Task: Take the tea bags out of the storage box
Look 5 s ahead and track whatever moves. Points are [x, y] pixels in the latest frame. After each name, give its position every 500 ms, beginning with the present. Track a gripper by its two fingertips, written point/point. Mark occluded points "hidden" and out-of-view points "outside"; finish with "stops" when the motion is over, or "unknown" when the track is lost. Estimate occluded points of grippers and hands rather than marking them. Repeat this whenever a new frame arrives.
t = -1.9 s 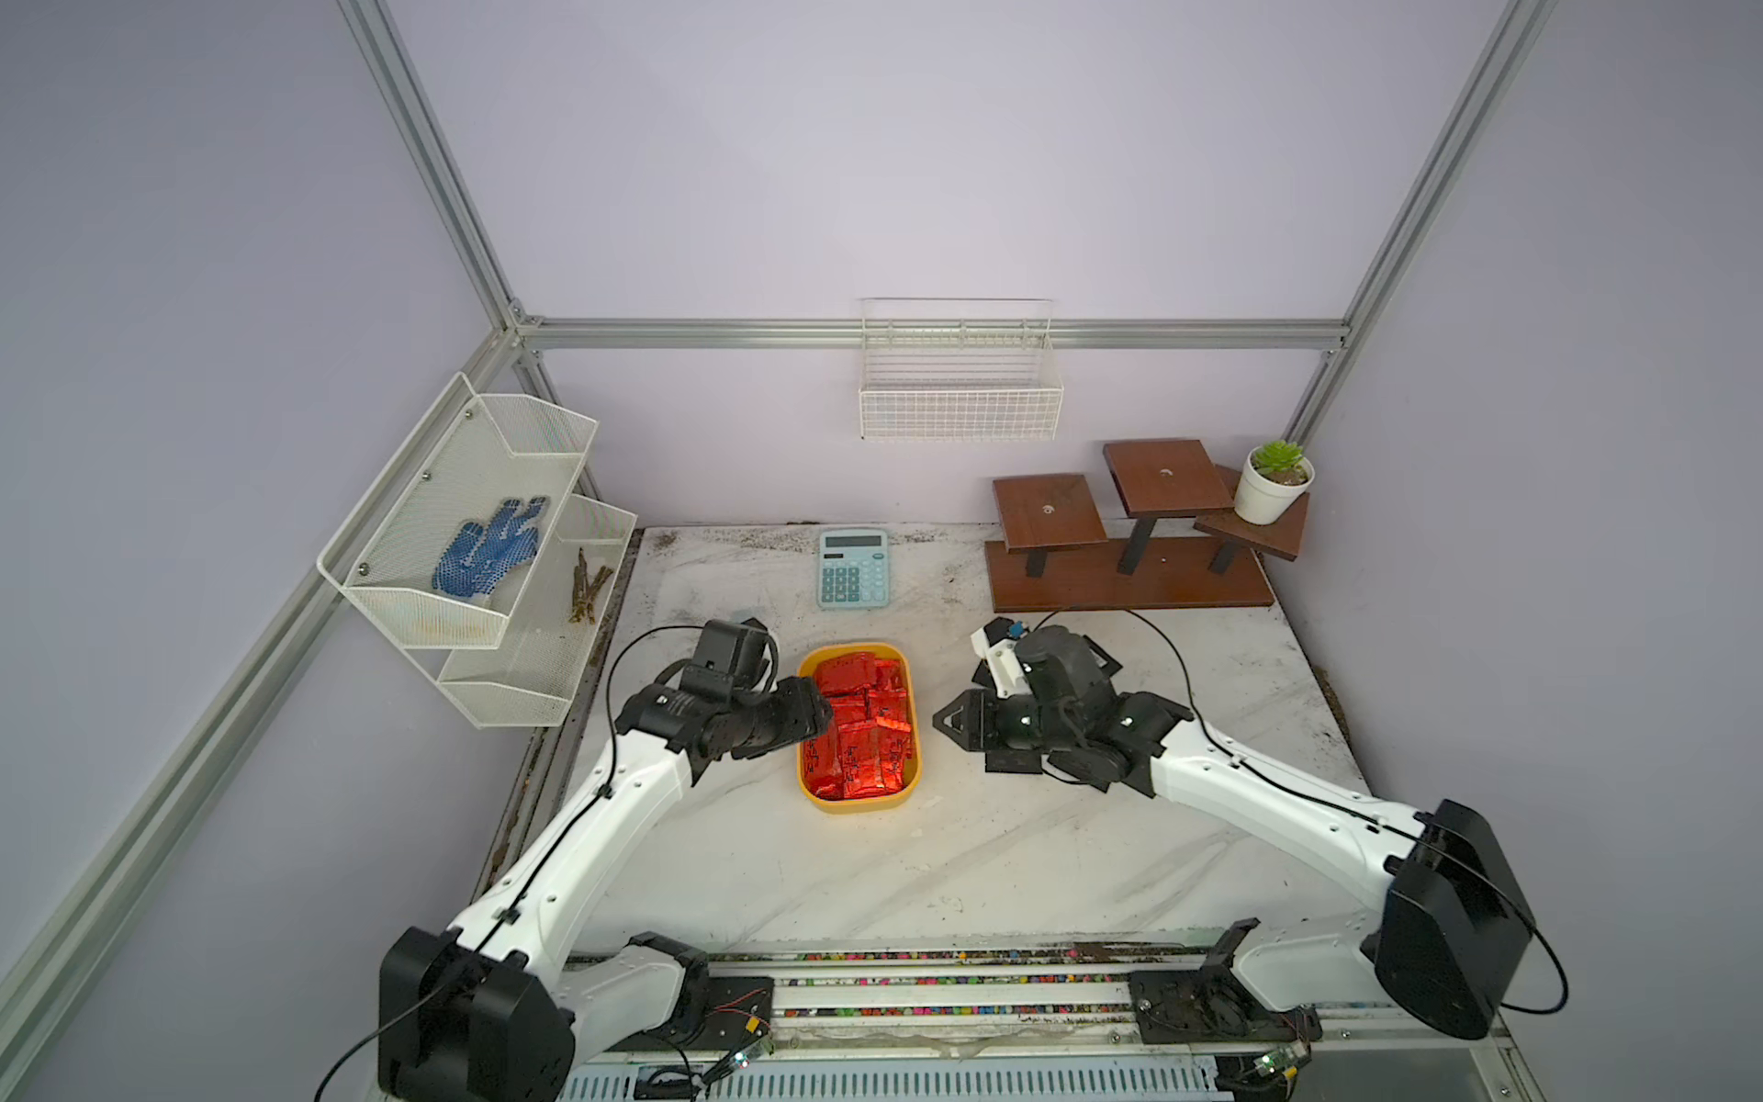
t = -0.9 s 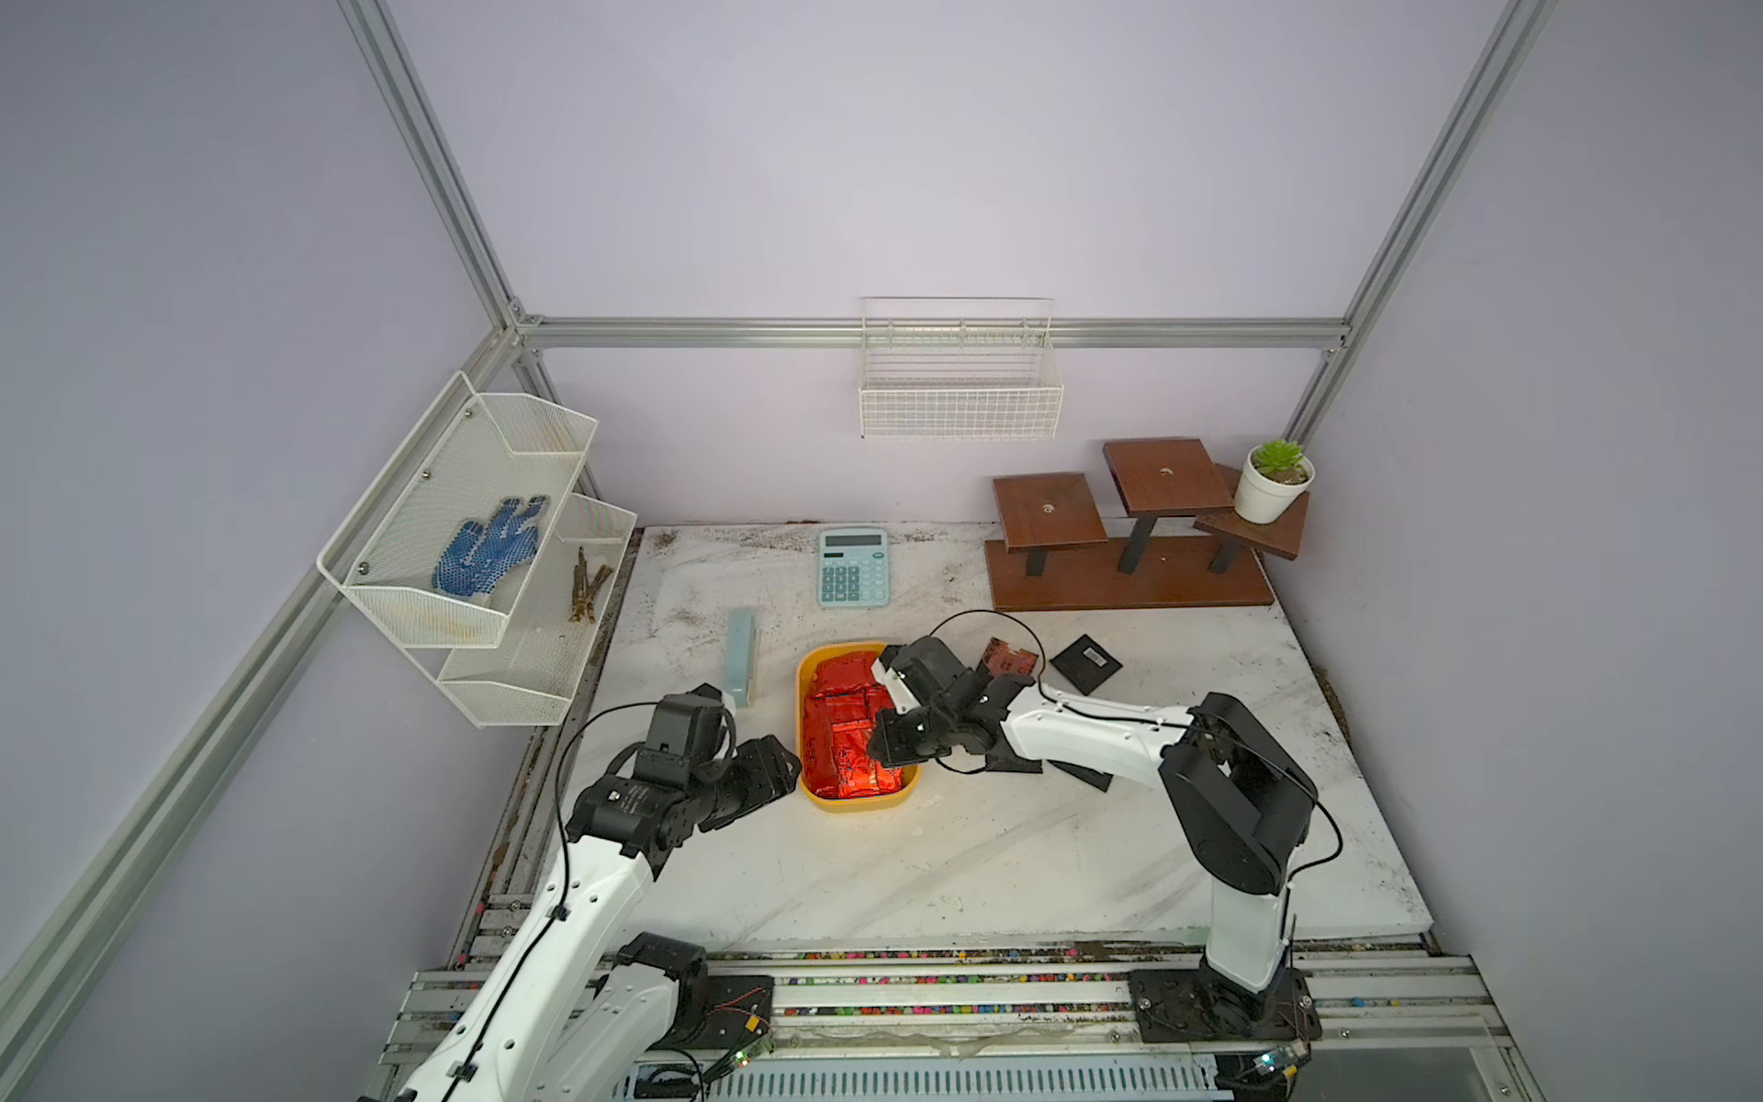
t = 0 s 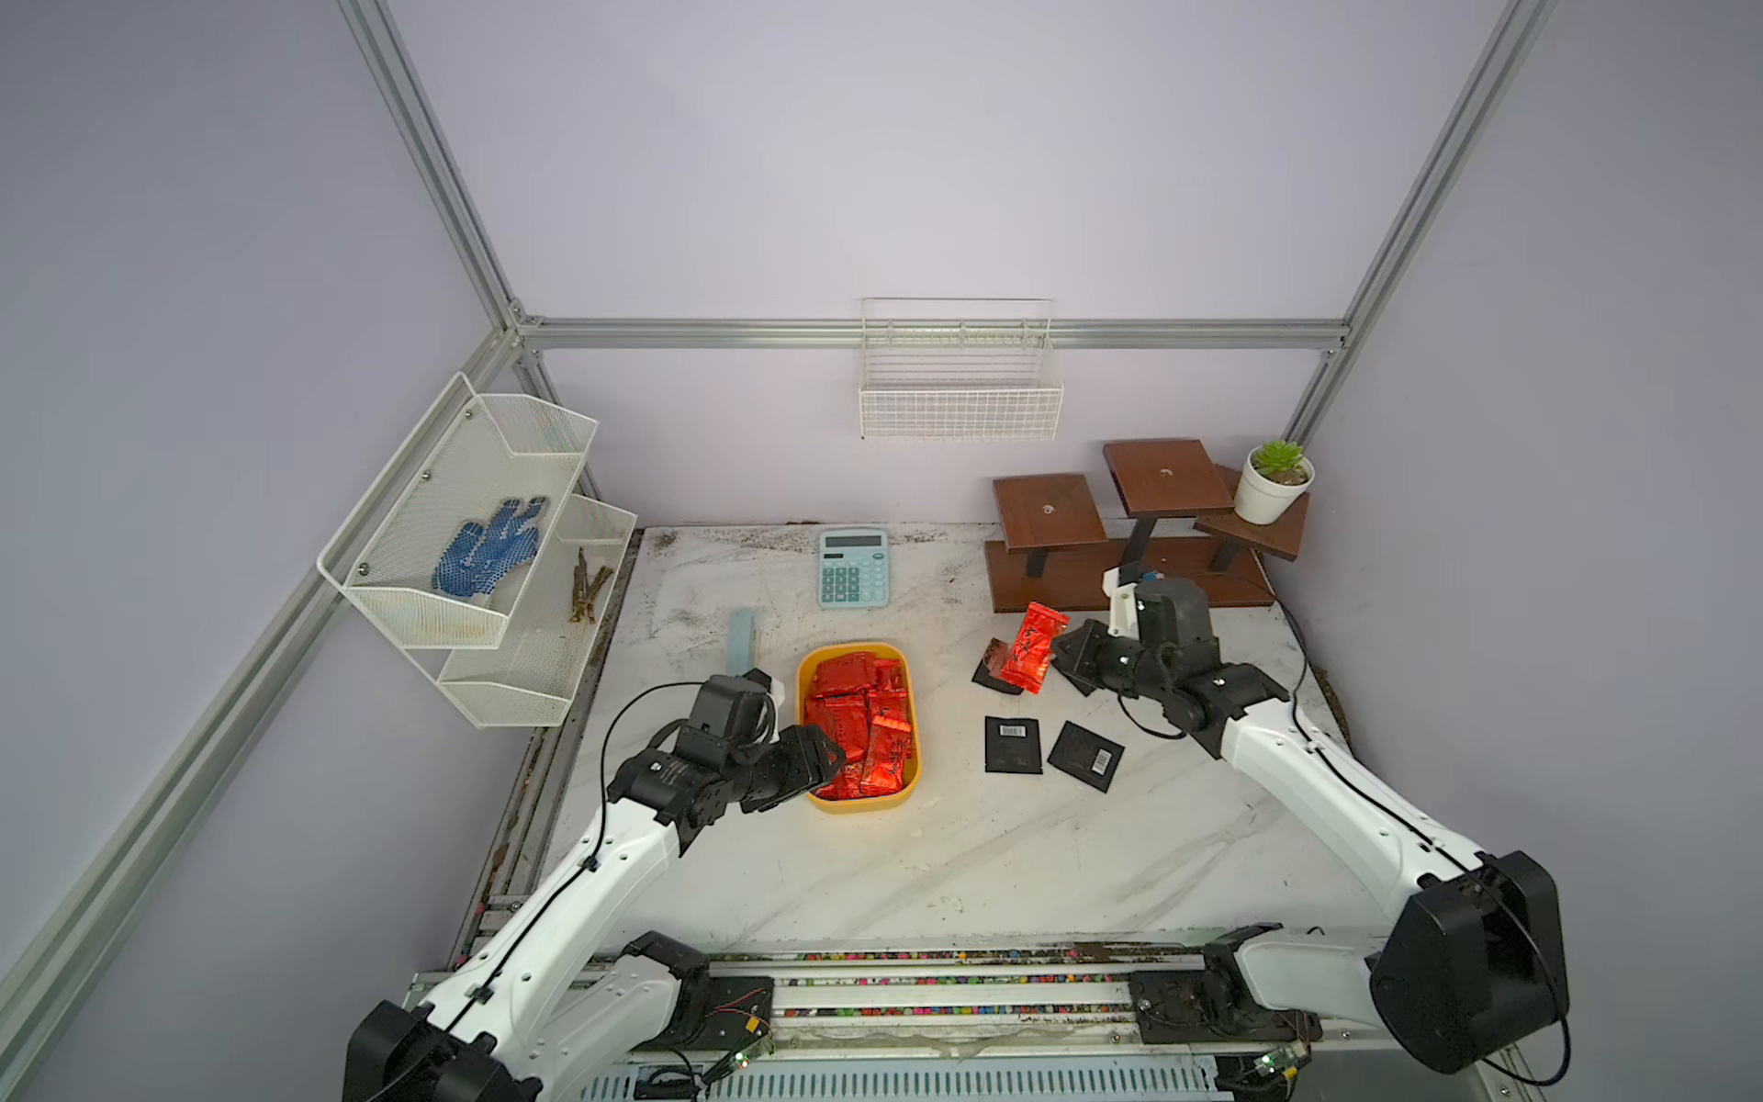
red tea bag: [1033, 647] [1135, 639] [1142, 641] [1149, 642] hidden [1149, 642] [1149, 642] [1149, 642] [1149, 642] [1149, 642] hidden
red tea bag: [824, 747] hidden hidden [824, 747] [824, 747] [824, 747] [824, 747] [824, 747] [826, 744] [884, 684] [1022, 649]
left gripper: [846, 763]/[837, 744] [898, 758]/[890, 736] [886, 762]/[879, 741] [873, 766]/[868, 747] [818, 725]/[810, 708] [771, 716]/[766, 700] [774, 725]/[770, 710] [776, 734]/[773, 720] [779, 738]/[776, 724] [784, 727]/[779, 714] [842, 726]/[836, 711]
right gripper: [1050, 656]/[1052, 647] [1149, 653]/[1151, 645] [1161, 653]/[1164, 642] [1173, 653]/[1176, 639] [1083, 653]/[1085, 639] [939, 686]/[942, 675] [889, 719]/[892, 706] [839, 751]/[842, 738] [834, 758]/[836, 748] [899, 696]/[901, 688] [1031, 665]/[1035, 656]

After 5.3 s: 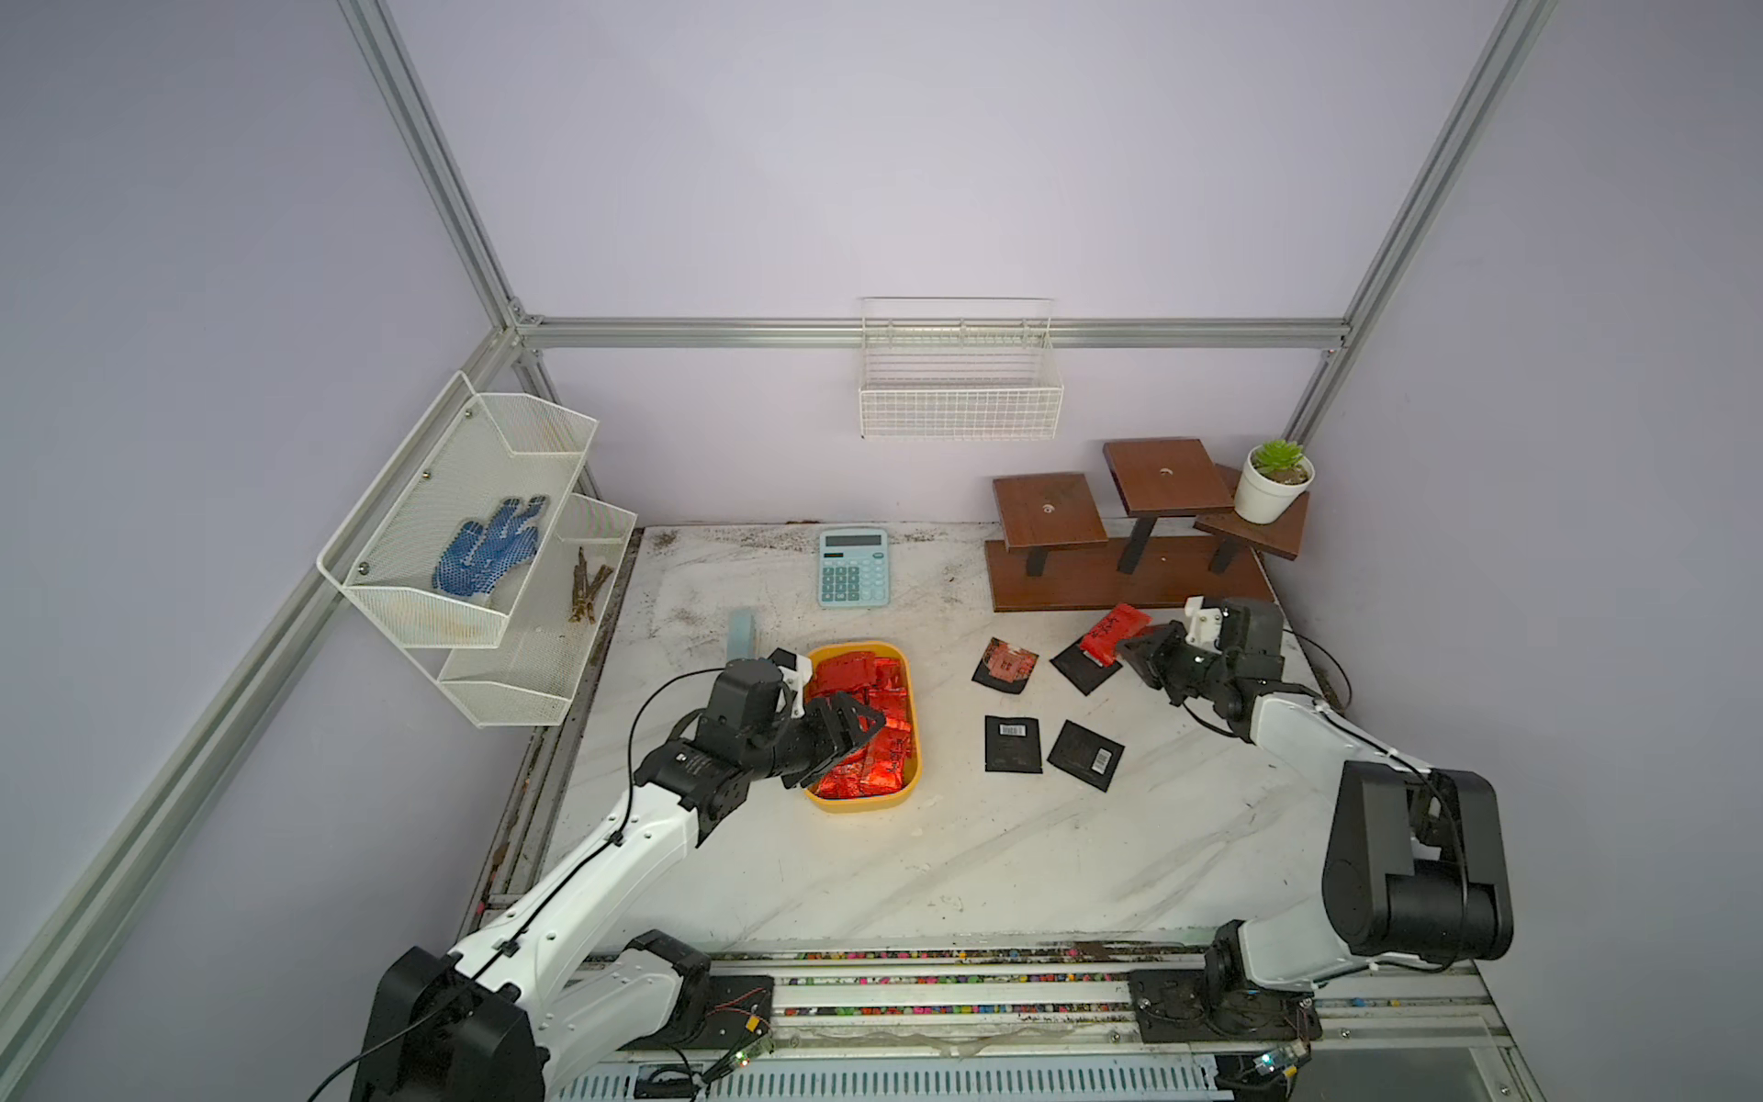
red tea bag: [1116, 634] [1156, 659] [1150, 675] [1149, 680] [1149, 680] hidden [1149, 680] hidden hidden hidden [1149, 680]
red tea bag: [846, 672] [846, 672] [846, 672] [846, 672] [846, 672] [846, 672] [846, 672] [842, 673] [859, 665] [949, 648] [1092, 642]
left gripper: [884, 727]/[879, 711] [887, 723]/[882, 707] [876, 724]/[871, 708] [862, 727]/[859, 714] [808, 717]/[802, 703] [787, 735]/[782, 721] [786, 757]/[783, 743] stops
right gripper: [1118, 653]/[1124, 645] [1154, 676]/[1157, 668] [1159, 684]/[1161, 673] [1171, 672]/[1173, 656] [1059, 668]/[1062, 653] [927, 663]/[930, 649] [872, 669]/[874, 656] [863, 671]/[866, 659] [878, 660]/[881, 652] [963, 642]/[966, 634] [1106, 642]/[1108, 634]

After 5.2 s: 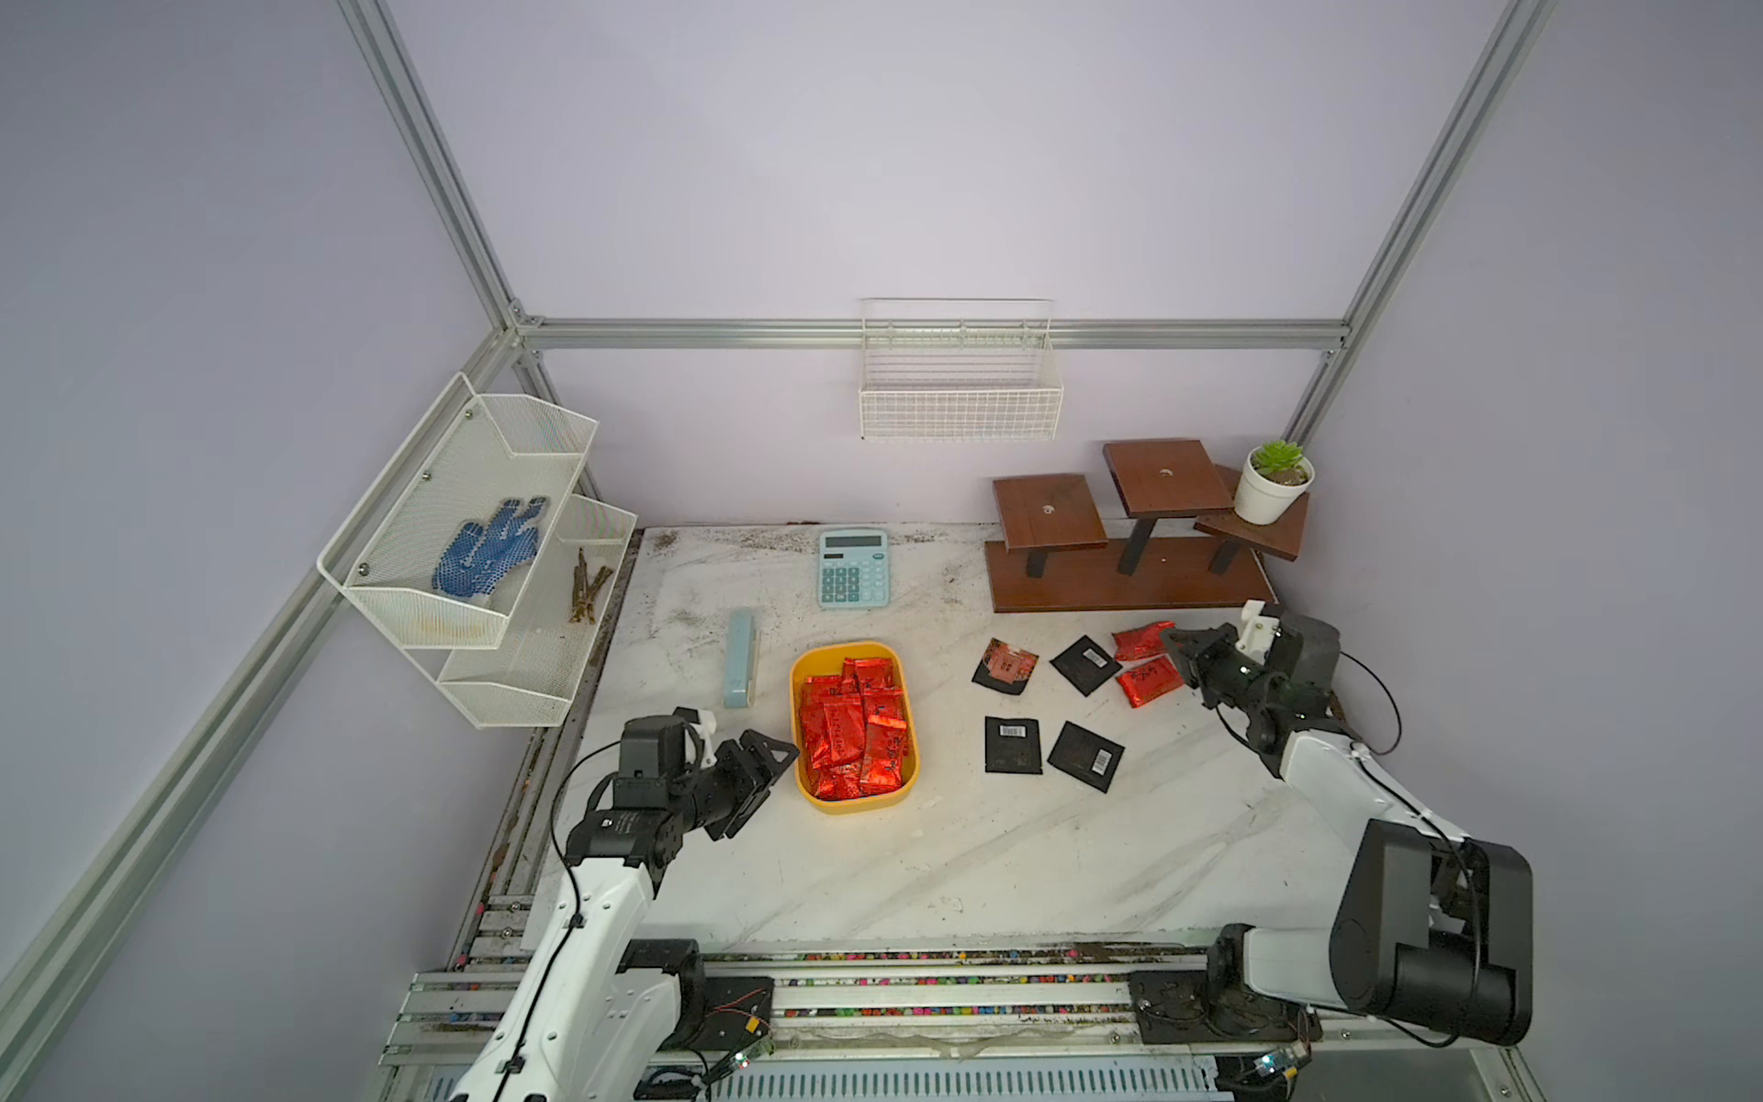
red tea bag: [1149, 639] [1190, 650] [1231, 661] [1223, 645] hidden hidden [1204, 642] stops
right gripper: [1163, 642]/[1165, 634] [1208, 661]/[1213, 654] [1253, 680]/[1262, 675] [1240, 669]/[1251, 661] [1188, 666]/[1198, 656] [1136, 663]/[1145, 651] [1029, 661]/[1034, 646] [855, 694]/[858, 674] [835, 731]/[830, 709] [825, 748]/[817, 725] [831, 745]/[825, 732]

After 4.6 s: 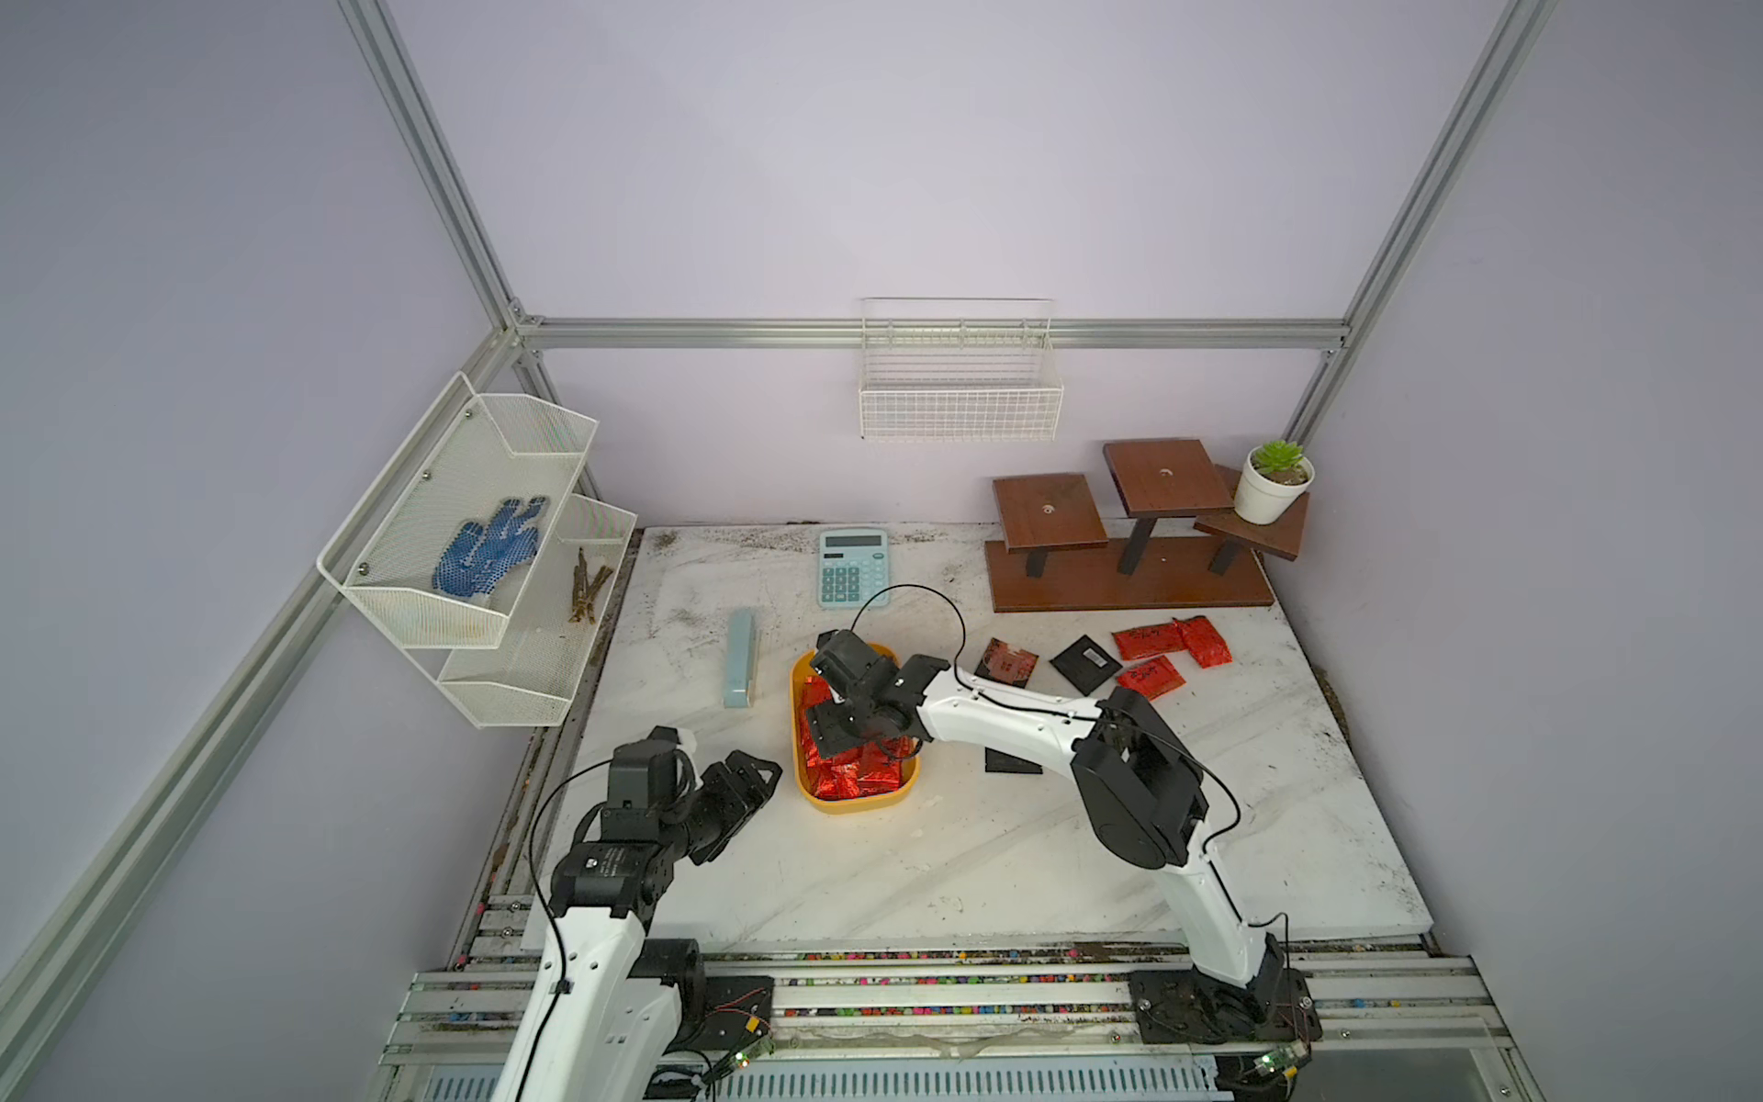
red tea bag: [818, 730] [824, 730] [831, 713] [879, 666] [1100, 700] [1172, 721] [1222, 703] [1239, 688] hidden hidden hidden
left gripper: [780, 774]/[777, 760] [782, 777]/[777, 763] [782, 777]/[779, 763] [787, 770]/[782, 756] [834, 769]/[829, 752] [845, 751]/[840, 734] [846, 757]/[840, 740] [846, 760]/[840, 744] [844, 759]/[839, 742] [841, 756]/[835, 739] [865, 760]/[848, 749]
right gripper: [824, 749]/[815, 727] [832, 744]/[826, 733] [830, 721]/[825, 710] [871, 679]/[868, 665] [1092, 696]/[1092, 684] [1167, 712]/[1167, 701] [1220, 701]/[1220, 688] [1242, 690]/[1241, 670] [1207, 672]/[1205, 646] [1146, 646]/[1145, 619] [1117, 685]/[1109, 645]

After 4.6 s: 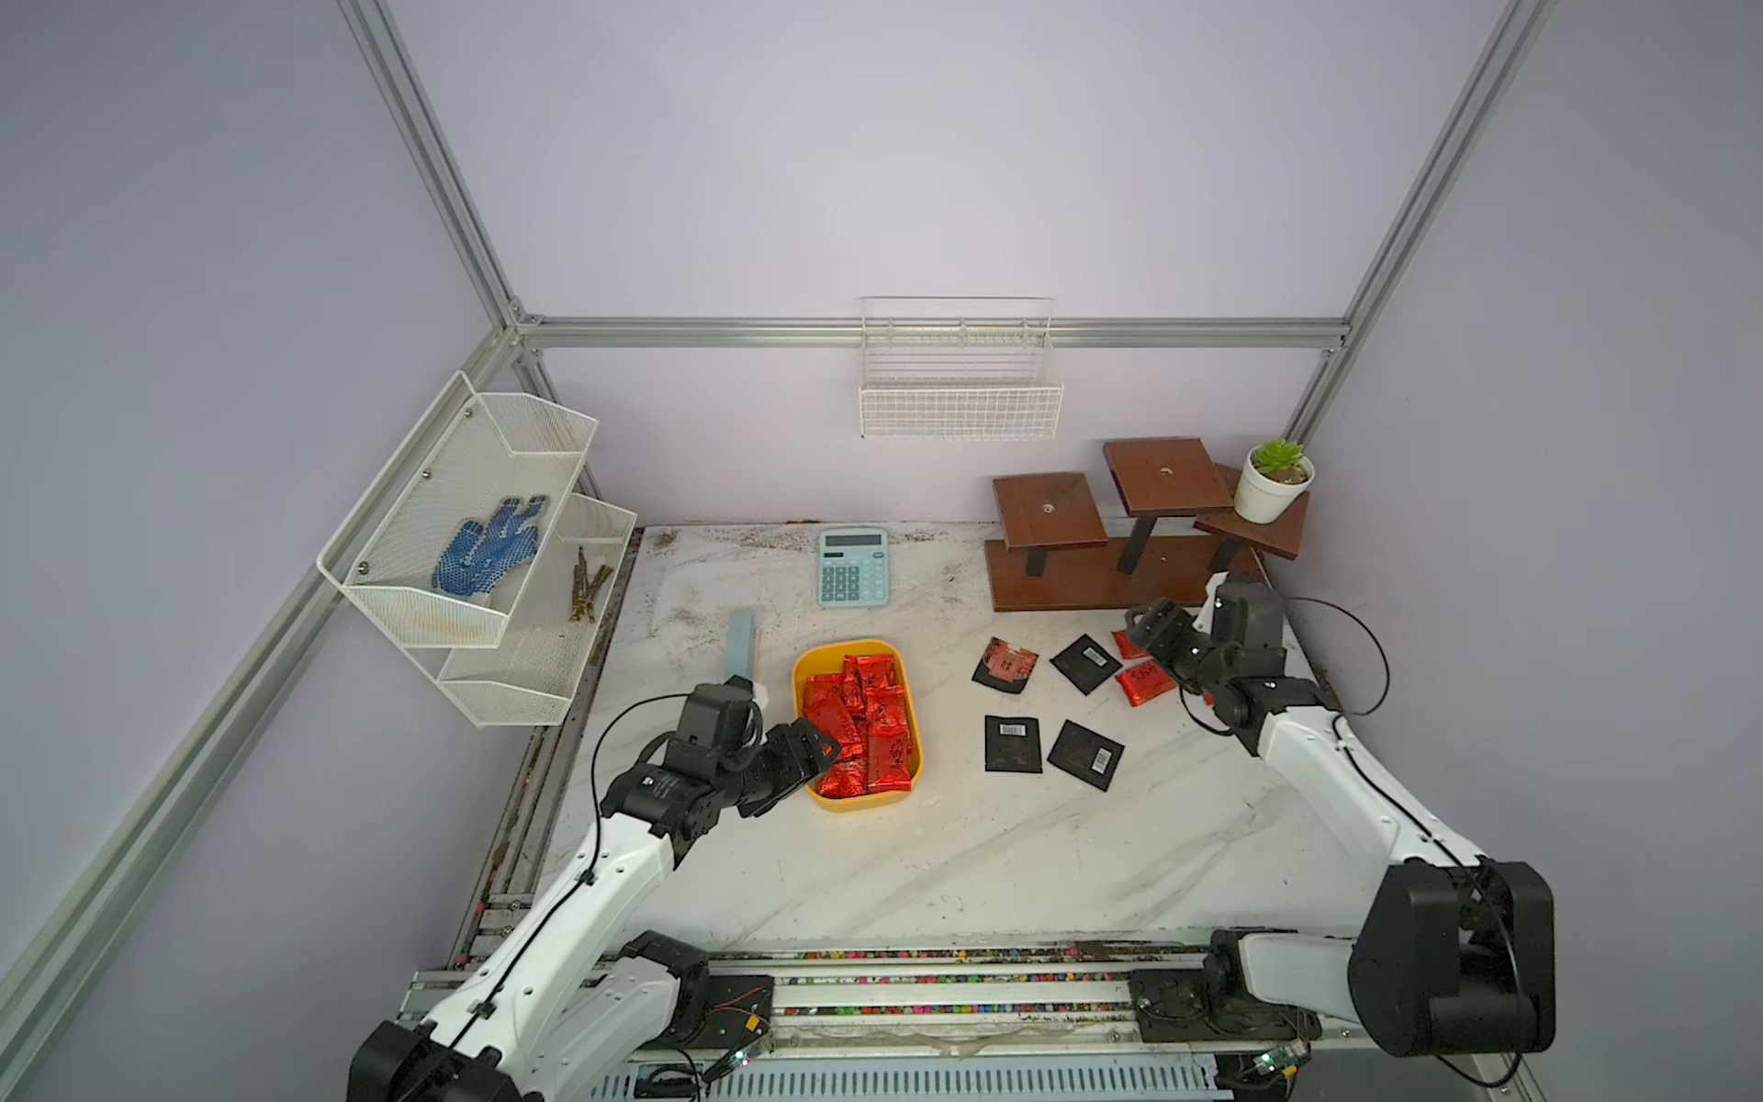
red tea bag: [887, 749] [887, 749] [887, 749] [887, 749] [887, 749] [937, 703] [948, 719] stops
left gripper: [840, 755]/[835, 738] [873, 762]/[853, 753] [906, 769]/[871, 769] [906, 777]/[879, 774] [904, 766]/[887, 766] [945, 678]/[934, 678] [970, 656]/[912, 653] [880, 660]/[861, 628] [796, 725]/[782, 683] [766, 758]/[758, 730] [770, 766]/[761, 742]
right gripper: [1129, 639]/[1129, 612] [1113, 701]/[1102, 657] [1096, 763]/[1074, 703] [1094, 769]/[1074, 711] [1116, 752]/[1088, 697] [1138, 752]/[1107, 689] [1151, 771]/[1124, 705] [1078, 753]/[1046, 703] [909, 730]/[890, 700] [829, 738]/[813, 703] [825, 754]/[801, 718]

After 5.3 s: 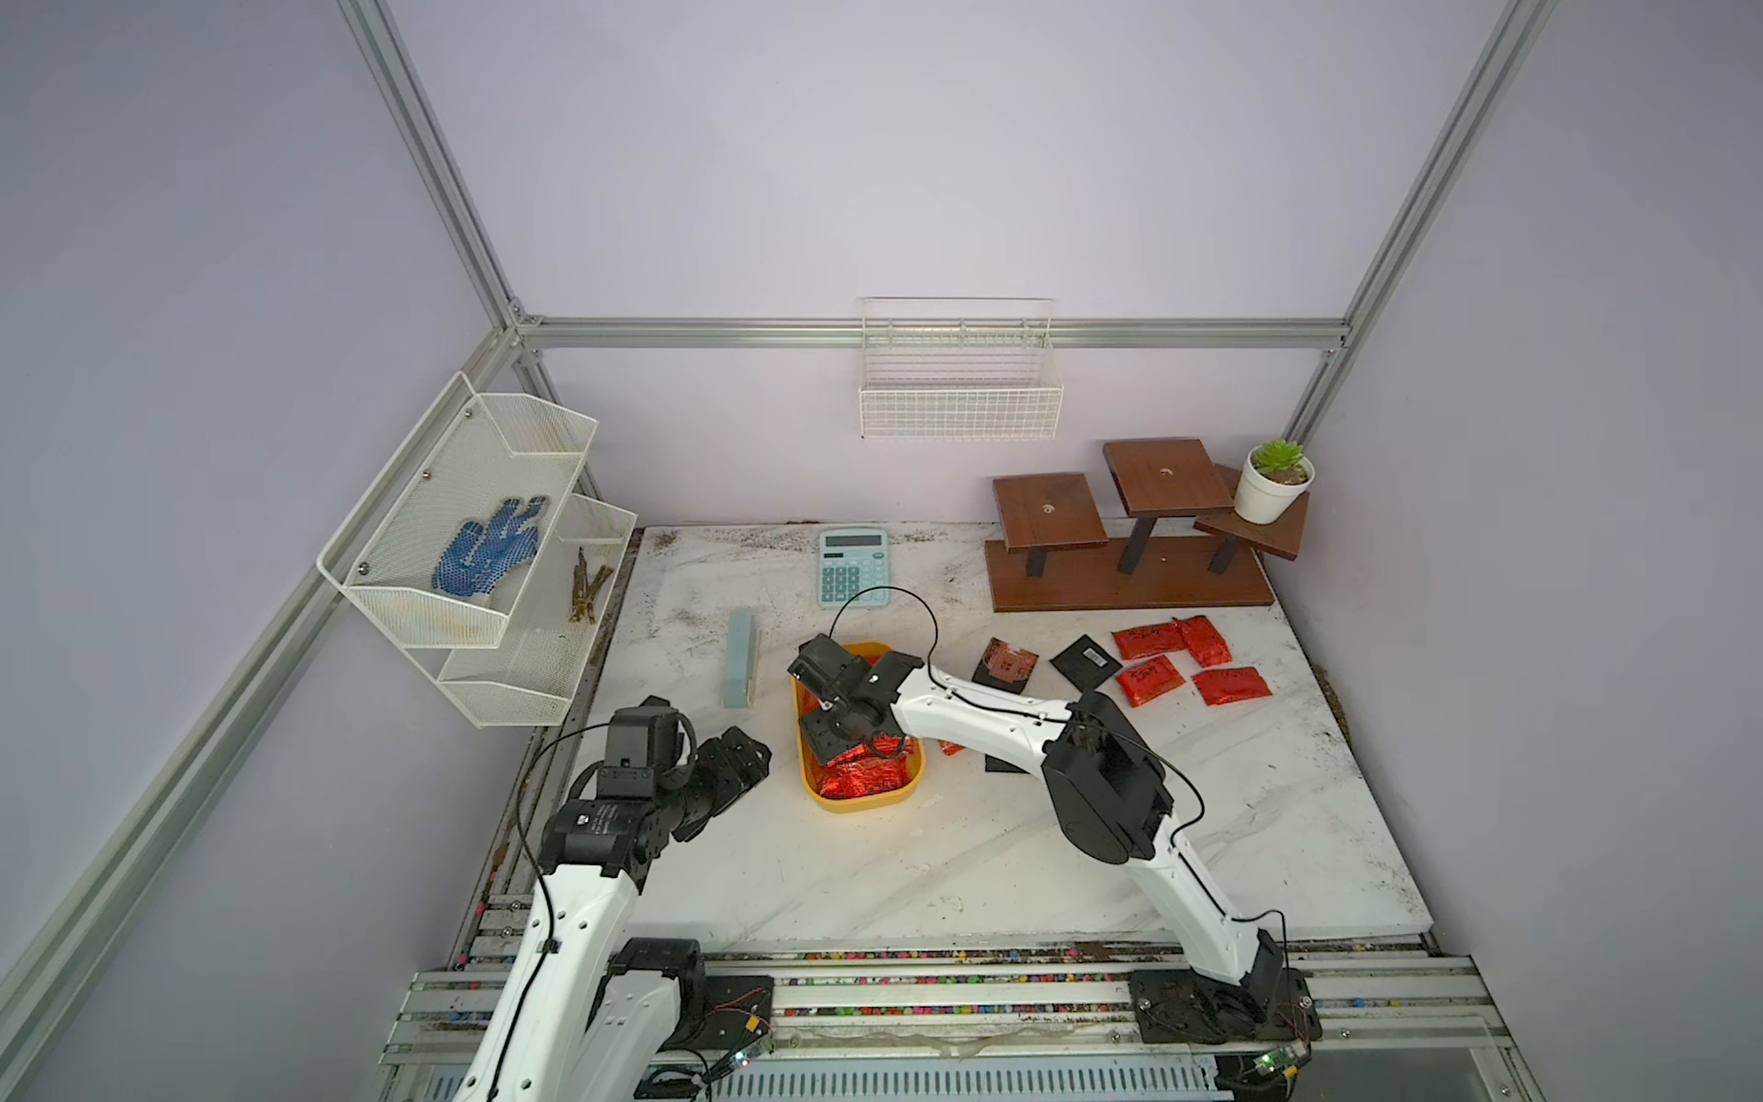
red tea bag: hidden [840, 725] [847, 698] [963, 674] [1053, 695] [1129, 728] [1154, 736] hidden hidden hidden hidden
left gripper: [771, 766]/[763, 744] [771, 766]/[765, 746] [776, 761]/[770, 744] [803, 754]/[796, 735] [826, 756]/[818, 737] [847, 761]/[839, 742] [856, 760]/[851, 742] [859, 753]/[864, 737] [863, 747]/[876, 732] stops
right gripper: [826, 758]/[804, 725] [826, 748]/[816, 731] [840, 716]/[834, 702] [960, 684]/[956, 672] [1051, 698]/[1047, 685] [1128, 724]/[1123, 709] [1146, 738]/[1129, 704] [1099, 738]/[1079, 701] [1052, 738]/[1028, 698] [1035, 741]/[1010, 702] [1036, 744]/[1011, 705]

